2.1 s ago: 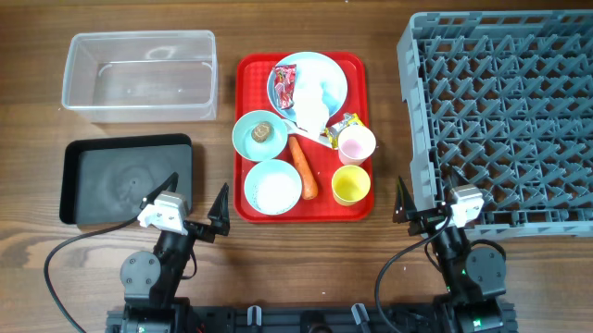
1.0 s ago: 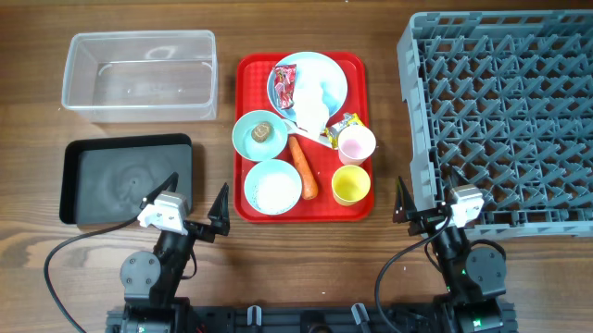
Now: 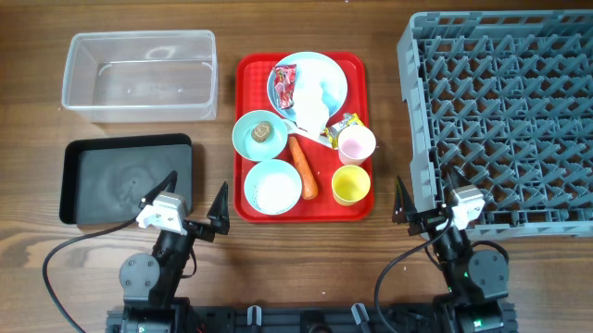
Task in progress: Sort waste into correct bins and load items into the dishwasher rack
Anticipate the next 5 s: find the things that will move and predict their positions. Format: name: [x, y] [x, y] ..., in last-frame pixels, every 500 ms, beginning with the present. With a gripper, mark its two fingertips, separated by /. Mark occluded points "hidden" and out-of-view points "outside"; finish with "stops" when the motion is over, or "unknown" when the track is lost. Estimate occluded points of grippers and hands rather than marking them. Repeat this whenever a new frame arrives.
green bowl: [259, 135] [259, 135] [259, 135] [259, 135] [259, 135] [251, 138] [209, 152] [167, 166] [146, 168] [157, 153] [178, 139]
brown food scrap: [261, 131] [261, 131] [261, 131] [261, 131] hidden hidden hidden hidden hidden hidden [125, 186]
robot's left gripper: [175, 172]/[222, 182] [166, 150]/[217, 160] [178, 94]/[228, 101] [252, 111]/[281, 116] [278, 141]/[290, 142] [284, 135]/[284, 135] [228, 135]/[228, 135] [157, 150]/[157, 150] [143, 152]/[143, 152] [135, 135]/[135, 135] [186, 119]/[186, 119]
robot's right gripper: [398, 176]/[446, 164] [393, 132]/[446, 113] [371, 74]/[419, 58] [372, 74]/[421, 61] [376, 78]/[426, 66] [377, 78]/[427, 66] [378, 77]/[428, 66] [376, 81]/[424, 71] [376, 84]/[424, 76] [376, 92]/[424, 84] [376, 90]/[424, 81]

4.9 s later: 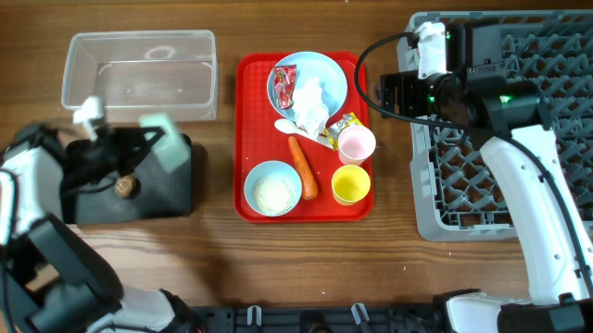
green bowl: [165, 142] [230, 128] [257, 125] [257, 127] [257, 127] [297, 102] [399, 40] [470, 25] [478, 39] [461, 49] [451, 56]
robot's left gripper: [164, 130]/[164, 130] [285, 121]/[285, 121] [270, 137]/[283, 142] [187, 99]/[224, 90] [173, 101]/[210, 89] [173, 103]/[210, 91] [167, 105]/[216, 89] stops
robot's right gripper: [376, 90]/[424, 82] [376, 89]/[424, 81] [376, 89]/[424, 81] [355, 65]/[399, 57] [283, 109]/[308, 106] [280, 129]/[281, 129] [363, 62]/[364, 62] [519, 11]/[519, 11] [480, 32]/[480, 32] [470, 31]/[470, 31] [454, 39]/[480, 21]

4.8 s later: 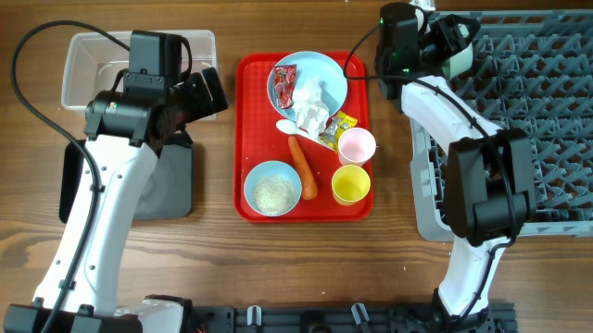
green bowl: [454, 56] [447, 56] [437, 67] hidden [437, 67] stops
light blue bowl: [272, 187] [272, 187] [272, 187] [272, 187] [272, 187] [272, 187] [275, 181] [243, 174] [203, 168] [167, 163] [153, 155]
white rice: [273, 193] [273, 193] [273, 193] [273, 193] [273, 193] [273, 193] [276, 188] [242, 182] [199, 175] [161, 175] [152, 188]
robot's left gripper: [167, 105]/[216, 89] [167, 105]/[216, 89] [167, 105]/[216, 89] [167, 105]/[216, 89] [208, 104]/[240, 93] [297, 166]/[320, 174] [301, 187]/[302, 187] [293, 193]/[293, 193] [232, 145]/[232, 145] [172, 154]/[172, 154] [145, 141]/[145, 141]
robot's right gripper: [459, 37]/[478, 24] [426, 38]/[455, 19] [405, 45]/[439, 30] [335, 44]/[386, 25] [471, 53]/[527, 63] [473, 65]/[524, 78] stops

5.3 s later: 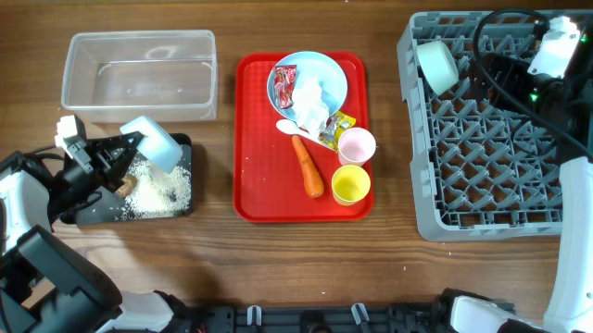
light blue bowl: [151, 143] [151, 143] [150, 141] [182, 144] [252, 159] [268, 172] [263, 170] [278, 154] [430, 71] [498, 56] [475, 106]
robot's left gripper: [141, 135]/[141, 135] [140, 134]/[140, 134] [137, 131]/[137, 131] [174, 134]/[174, 134] [274, 165]/[276, 165] [257, 127]/[298, 125] [121, 127]/[162, 95] [114, 130]/[155, 97] [114, 129]/[154, 96] stops
robot's right gripper: [470, 67]/[520, 79] [470, 69]/[520, 81] [469, 71]/[519, 83] [469, 70]/[520, 81] [468, 72]/[518, 83] [406, 69]/[450, 70] [279, 137]/[304, 132] [283, 162]/[284, 162] [467, 39]/[468, 39] [500, 50]/[500, 50] [473, 101]/[474, 101]

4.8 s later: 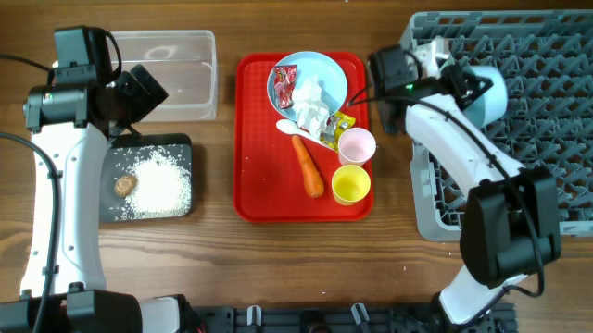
light blue bowl: [482, 95] [464, 121] [449, 128] hidden [448, 129] stops
pink cup: [356, 145] [356, 145] [356, 145] [356, 145] [356, 145] [356, 145] [355, 146] [353, 142] [340, 111] [326, 80] [330, 80]
robot's left gripper: [113, 126]/[154, 92] [114, 126]/[154, 92] [114, 126]/[154, 92] [114, 126]/[154, 92] [158, 94]/[190, 69] [334, 124]/[371, 127] [327, 132]/[348, 134] [341, 144]/[341, 144] [297, 64]/[297, 64] [309, 78]/[309, 78] [326, 90]/[326, 90]
robot's right gripper: [490, 84]/[490, 84] [463, 109]/[477, 101] [419, 108]/[459, 92] [336, 131]/[373, 119] [389, 108]/[423, 114] [475, 101]/[512, 116] [474, 105]/[511, 120] [473, 107]/[510, 121] [423, 106]/[452, 109] [379, 103]/[375, 85] [349, 95]/[343, 78]

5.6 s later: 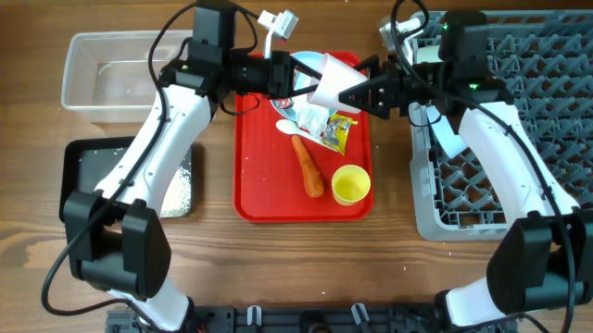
pink cup: [337, 84] [339, 83] [364, 74] [448, 84] [521, 128] [519, 162] [510, 174] [503, 173] stops
yellow cup: [350, 185] [350, 185] [350, 185] [350, 185] [350, 185] [350, 185] [350, 185] [350, 185] [349, 182] [335, 141] [321, 100]
robot's left gripper: [327, 83]/[327, 83] [324, 82]/[329, 81] [317, 86]/[327, 82] [288, 94]/[311, 86] [275, 96]/[301, 88] [265, 108]/[294, 101] [264, 108]/[293, 101] [264, 109]/[292, 102] [311, 158]/[338, 167] [326, 181]/[326, 181] [304, 95]/[304, 95]
robot's right gripper: [339, 97]/[335, 82] [335, 100]/[330, 84] [363, 79]/[365, 69] [452, 72]/[472, 80] [516, 144]/[545, 164] [509, 161]/[537, 180] [502, 165]/[531, 184] [514, 130]/[554, 156] [468, 90]/[516, 103] [469, 88]/[516, 101] [440, 88]/[474, 96]

